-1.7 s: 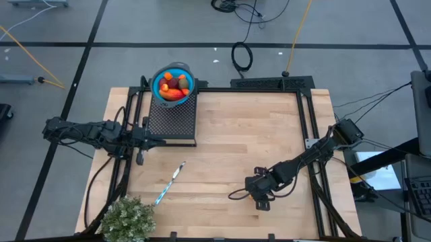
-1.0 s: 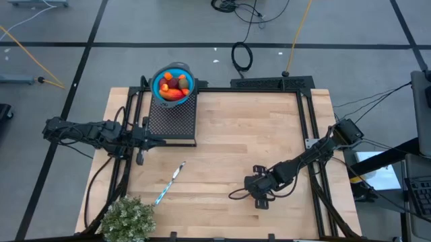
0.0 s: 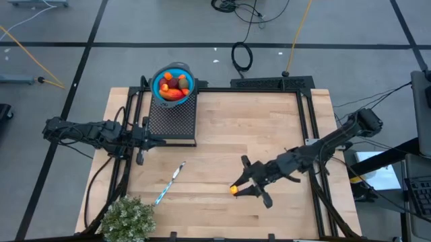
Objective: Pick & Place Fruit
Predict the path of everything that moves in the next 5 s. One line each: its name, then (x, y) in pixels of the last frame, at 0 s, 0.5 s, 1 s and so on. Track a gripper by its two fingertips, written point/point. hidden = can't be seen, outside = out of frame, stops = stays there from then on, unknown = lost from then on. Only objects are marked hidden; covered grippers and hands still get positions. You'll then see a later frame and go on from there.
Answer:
small yellow-orange fruit: (234, 190) (247, 197) (259, 204) (260, 204) (235, 178) (227, 163) (223, 149) (220, 135) stops
robot's left gripper: (167, 142)/(167, 143) (167, 142)/(167, 143) (167, 143)/(167, 143) (167, 142)/(167, 143) (167, 142)/(167, 143) (168, 141)/(168, 141) (185, 142)/(184, 145) (197, 142)/(196, 148) (212, 139)/(212, 147) (223, 137)/(223, 146) (225, 138)/(225, 147)
robot's right gripper: (234, 195)/(231, 189) (242, 197)/(238, 190) (261, 209)/(257, 202) (263, 211)/(259, 204) (234, 179)/(230, 172) (225, 166)/(226, 161) (221, 153)/(221, 147) (217, 138)/(217, 131) stops

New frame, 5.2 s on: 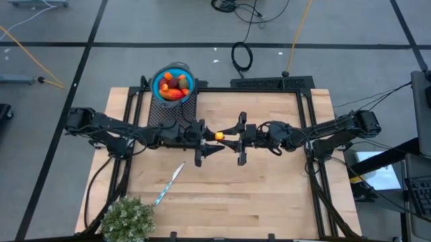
small yellow-orange fruit: (220, 136) (220, 136) (219, 136) (219, 137) (219, 138) (219, 137) (219, 137) (219, 137) (217, 132) (206, 113) (192, 95)
robot's left gripper: (225, 138)/(225, 147) (225, 143)/(225, 143) (225, 143)/(225, 143) (225, 142)/(225, 144) (221, 141)/(220, 146) (220, 140)/(219, 143) (220, 140)/(220, 140) (220, 142)/(220, 142) (220, 141)/(220, 141) (209, 117)/(209, 117) (191, 100)/(191, 100)
robot's right gripper: (217, 139)/(217, 133) (217, 139)/(217, 132) (217, 139)/(217, 133) (217, 140)/(217, 134) (217, 141)/(217, 134) (217, 140)/(217, 134) (217, 139)/(217, 133) (217, 141)/(217, 134) (217, 148)/(218, 136) (222, 154)/(223, 146) (225, 156)/(225, 155)

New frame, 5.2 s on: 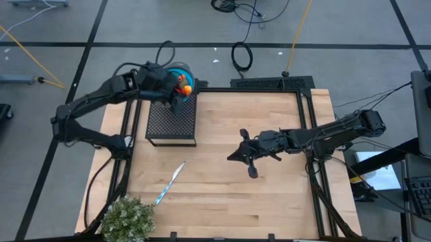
robot's left gripper: (186, 95)/(186, 95) (178, 95)/(178, 95) (178, 91)/(178, 91) (175, 91)/(175, 91) (178, 93)/(178, 93) (179, 94)/(179, 94) (177, 92)/(180, 95) (176, 99)/(179, 103) (180, 132)/(183, 137) (183, 156)/(186, 161) (177, 174)/(181, 178)
robot's right gripper: (227, 159)/(227, 159) (239, 160)/(239, 160) (258, 156)/(258, 156) (268, 155)/(268, 155) stops

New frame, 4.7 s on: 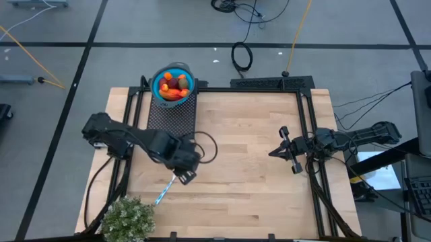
knife with blue patterned handle: (170, 184) (170, 184) (170, 184) (170, 184) (170, 184) (179, 185) (188, 186) (197, 185) (200, 168) (197, 148) (195, 129)
robot's left gripper: (178, 164)/(181, 168) (178, 179)/(182, 182) (167, 185)/(171, 188) (163, 187)/(167, 190) (166, 187)/(169, 190) (168, 188)/(170, 189) (174, 188)/(175, 188) (192, 189)/(192, 190) (199, 175)/(199, 175) (187, 147)/(188, 148) (182, 130)/(182, 131)

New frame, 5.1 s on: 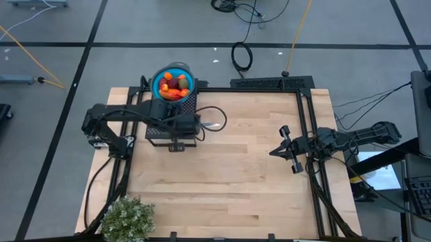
knife with blue patterned handle: (194, 126) (185, 125) (172, 120) stops
robot's left gripper: (182, 128)/(182, 129) (175, 126)/(175, 127) (161, 121)/(161, 123) stops

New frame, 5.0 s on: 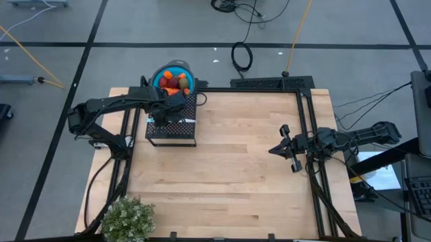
robot's left gripper: (164, 120)/(164, 122) (164, 119)/(163, 124) (161, 119)/(161, 124) (171, 120)/(173, 126) (174, 120)/(175, 123) (177, 131)/(177, 131) (167, 133)/(167, 133) (157, 130)/(157, 130) (157, 133)/(157, 133) (160, 136)/(160, 137) (160, 132)/(160, 132)

